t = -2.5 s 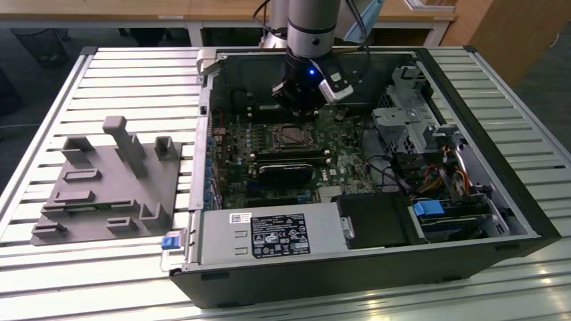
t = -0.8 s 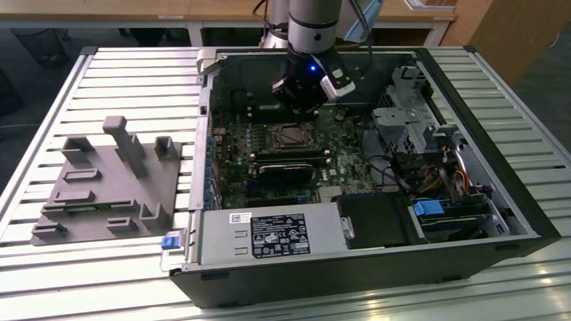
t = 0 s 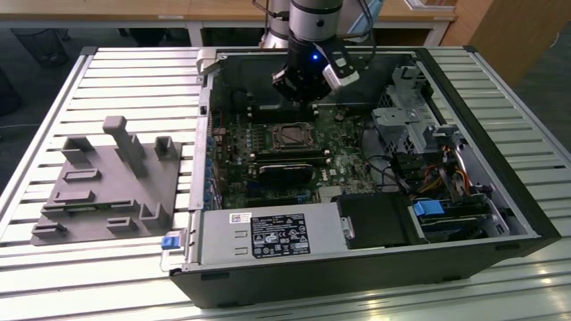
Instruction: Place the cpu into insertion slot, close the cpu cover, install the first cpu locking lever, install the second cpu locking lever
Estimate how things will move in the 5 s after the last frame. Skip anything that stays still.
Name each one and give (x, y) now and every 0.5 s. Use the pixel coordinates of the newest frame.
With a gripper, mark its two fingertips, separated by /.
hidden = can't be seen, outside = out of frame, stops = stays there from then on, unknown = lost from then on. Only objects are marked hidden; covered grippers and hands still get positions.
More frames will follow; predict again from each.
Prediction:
gripper: (306, 128)/(306, 128) (308, 134)/(307, 134) (309, 141)/(309, 141) (309, 143)/(309, 144) (310, 144)/(309, 144) (310, 147)/(310, 147) (311, 150)/(311, 150) (310, 153)/(310, 153) (304, 154)/(304, 154) (298, 156)/(298, 156) (297, 157)/(296, 158)

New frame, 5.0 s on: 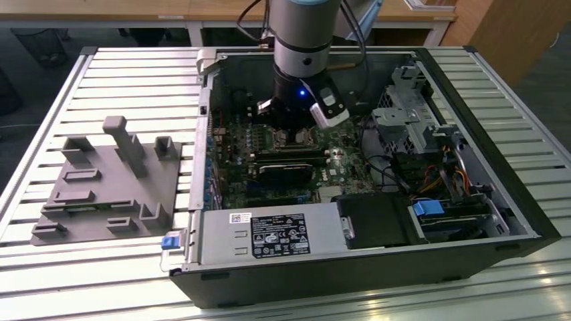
gripper: (297, 157)/(296, 158) (295, 159)/(295, 159) (294, 161)/(293, 161) (292, 161)/(292, 161) (291, 162)/(291, 162) (291, 164)/(290, 164) (288, 165)/(288, 165) (287, 166)/(287, 166) stops

